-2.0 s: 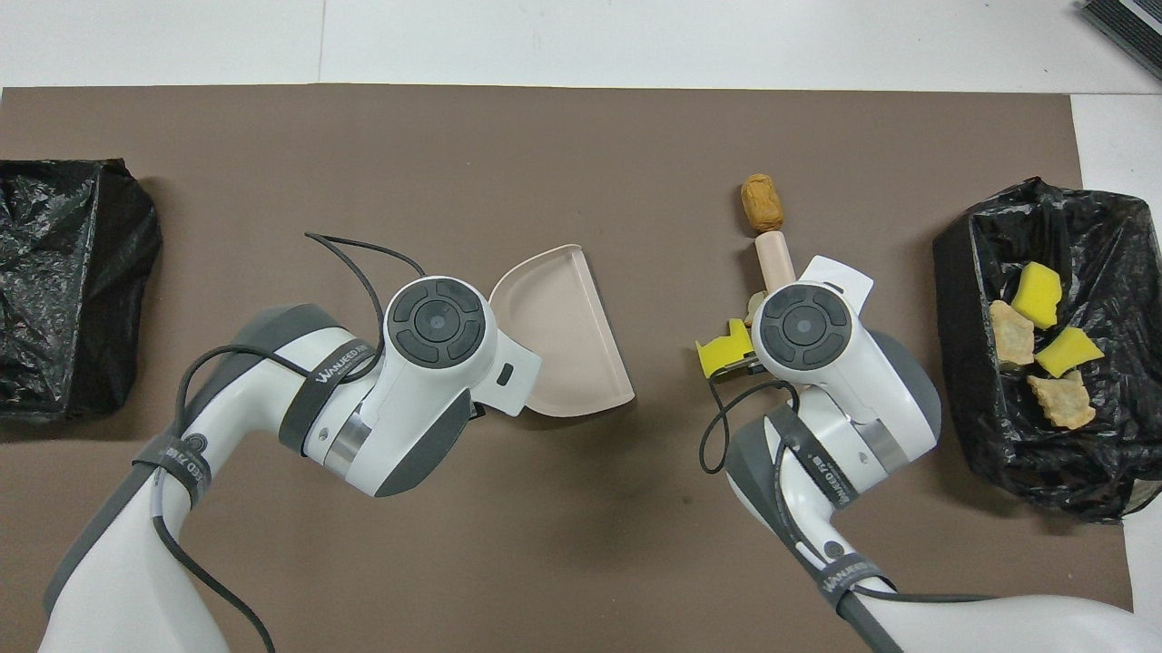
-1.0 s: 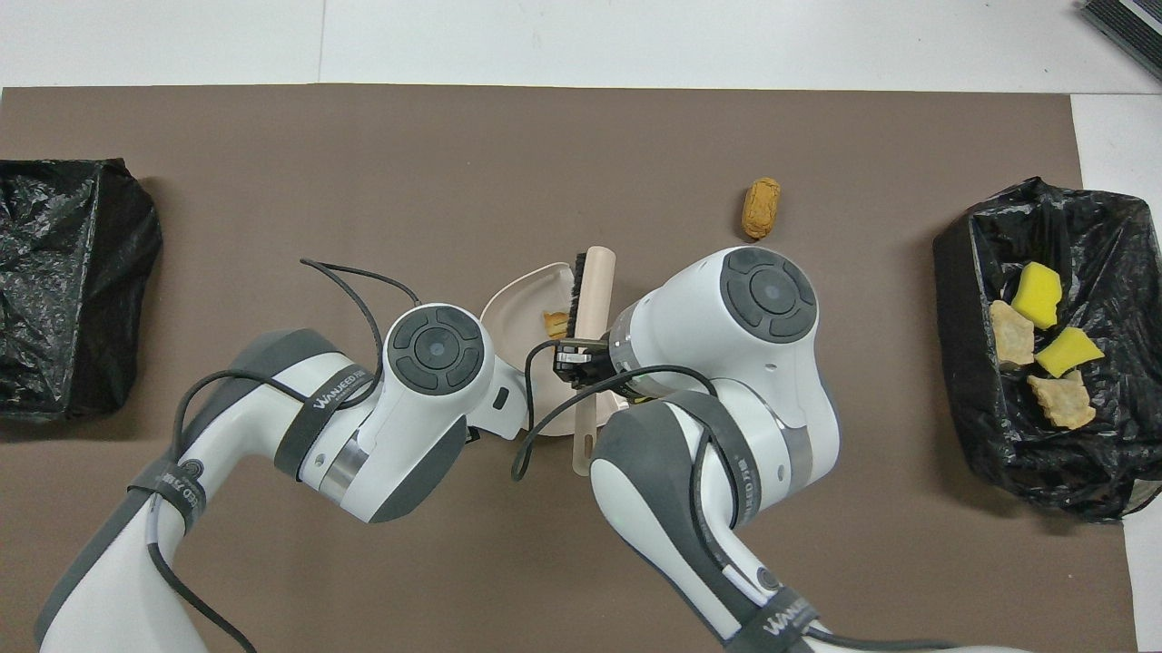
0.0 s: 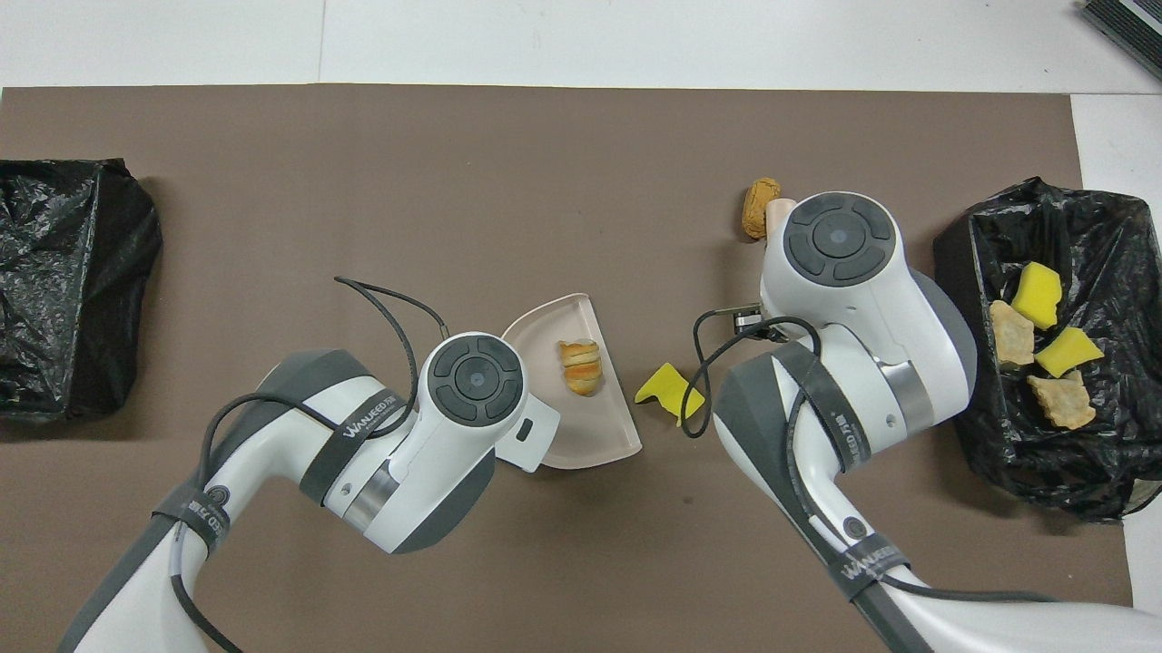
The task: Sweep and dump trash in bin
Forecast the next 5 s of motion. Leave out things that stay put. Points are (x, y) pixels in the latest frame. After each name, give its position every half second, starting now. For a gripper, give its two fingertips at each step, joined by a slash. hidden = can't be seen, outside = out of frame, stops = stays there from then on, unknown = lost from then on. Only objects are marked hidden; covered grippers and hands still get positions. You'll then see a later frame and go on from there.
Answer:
beige dustpan: (537, 388) (537, 393) (537, 391) (534, 387) (516, 371) (492, 348) (487, 339) (491, 345) (508, 364) (524, 378) (521, 389)
beige hand brush: (784, 314) (866, 268) (777, 297) (693, 343) (671, 346) (697, 297) (661, 296) (627, 340) (678, 356) (751, 385) (709, 462)
striped toy croissant: (581, 366) (579, 372) (578, 370) (574, 367) (547, 345) (512, 317) (503, 313) (496, 330) (503, 353) (521, 367) (517, 378)
brown oval nugget: (761, 207) (761, 207) (688, 231) (584, 261) (575, 255) (574, 243) (560, 260) (529, 313) (543, 354) (563, 369) (560, 380)
robot's left gripper: (460, 433)/(453, 411) (460, 432)/(453, 411) (460, 433)/(452, 412) (460, 432)/(452, 411) (440, 426)/(429, 406) (415, 408)/(402, 390) (413, 400)/(399, 382) (413, 400)/(400, 382) (431, 411)/(422, 391) (447, 420)/(440, 399) (443, 430)/(436, 409)
robot's right gripper: (887, 298)/(867, 304) (860, 274)/(844, 283) (764, 309)/(750, 320) (702, 347)/(691, 361) (686, 352)/(675, 366) (706, 297)/(695, 310) (663, 290)/(653, 304) (642, 337)/(635, 354) (708, 358)/(697, 374) (766, 406)/(749, 414) (711, 487)/(692, 489)

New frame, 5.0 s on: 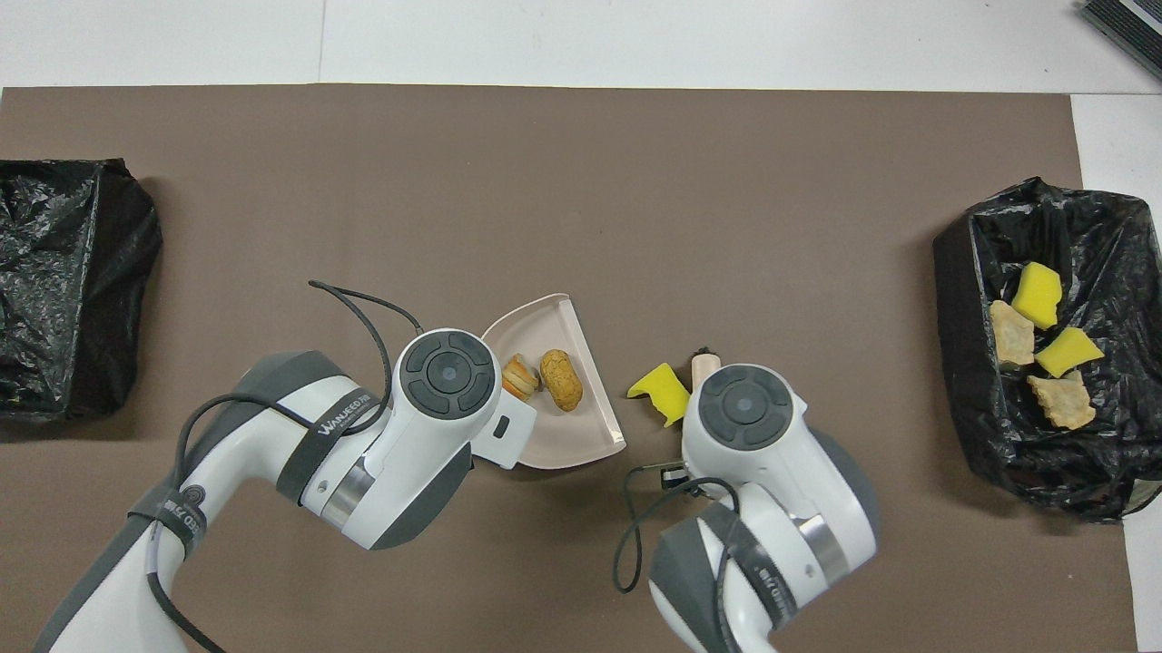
beige dustpan: (521, 388) (512, 390) (499, 376) (489, 365) (375, 317) (135, 267) (22, 252) hidden hidden hidden (115, 233)
beige hand brush: (715, 461) (632, 469) (636, 459) (695, 450) (768, 435) (668, 482) (589, 533) (571, 548) stops
striped toy croissant: (517, 377) (508, 377) (489, 358) (483, 346) (372, 300) (132, 252) hidden hidden hidden hidden hidden
brown oval nugget: (561, 379) (547, 377) (527, 347) (523, 336) (412, 289) (175, 241) hidden hidden (12, 255) stops
yellow and green sponge piece: (661, 392) (580, 381) (556, 364) (556, 356) (448, 309) (214, 266) (32, 261) hidden (53, 299) stops
robot's left gripper: (443, 430)/(436, 409) (433, 422)/(429, 399) (415, 399)/(413, 376) (412, 388)/(410, 366) (294, 345)/(291, 321) (41, 298)/(37, 271) outside outside outside outside outside
robot's right gripper: (717, 486)/(698, 487) (628, 491)/(610, 496) (640, 475)/(623, 481) (708, 468)/(690, 475) (787, 453)/(768, 456) (677, 508)/(657, 511) (596, 566)/(576, 569) (579, 575)/(560, 577) (575, 570)/(556, 572) (603, 533)/(544, 536) (716, 405)/(638, 412)

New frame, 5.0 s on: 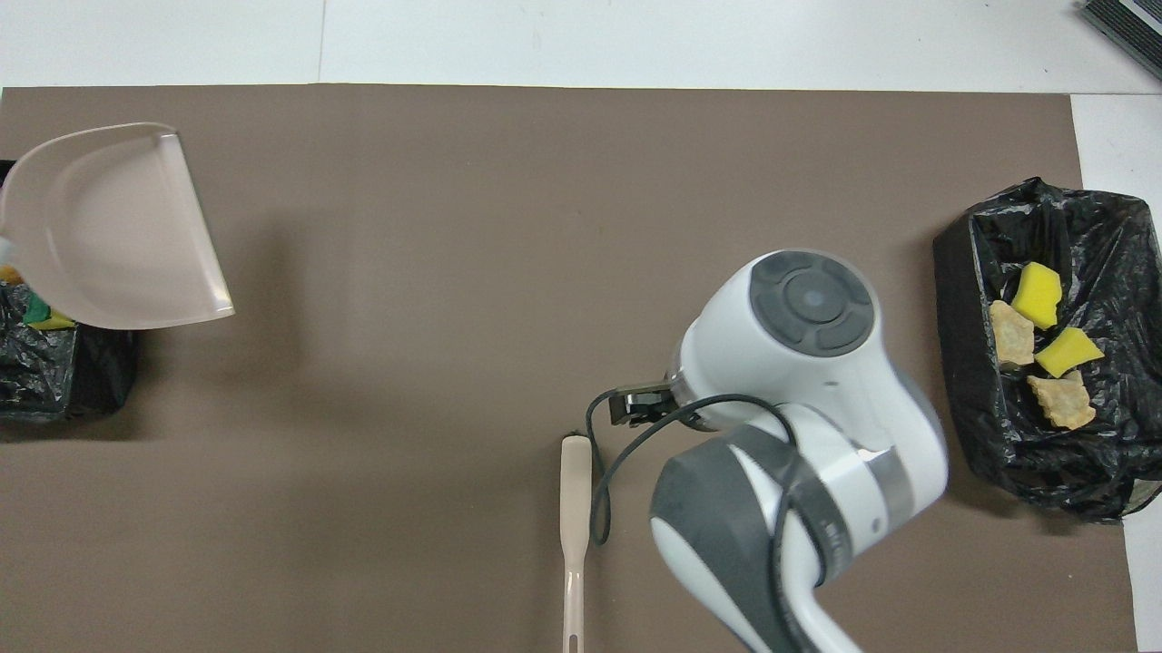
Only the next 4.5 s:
beige dustpan: (102, 232) (339, 246) (450, 271) (510, 295) (530, 305) stops
robot's left gripper: outside (273, 325)/(252, 307) (433, 349)/(410, 343) (507, 348)/(484, 347) (527, 358)/(499, 357) (473, 326)/(404, 330) (333, 327)/(260, 326) (213, 324)/(123, 314) (125, 333)/(15, 322) (110, 332)/outside
robot's right gripper: (710, 411)/(632, 417) (811, 346)/(736, 367) (840, 329)/(762, 349) (1019, 285)/(932, 297) (1151, 287)/(1055, 287) outside/(1068, 292) outside/(1072, 287) (1107, 262)/(1010, 259) (1099, 262)/(1001, 259) (1095, 267)/(998, 264)

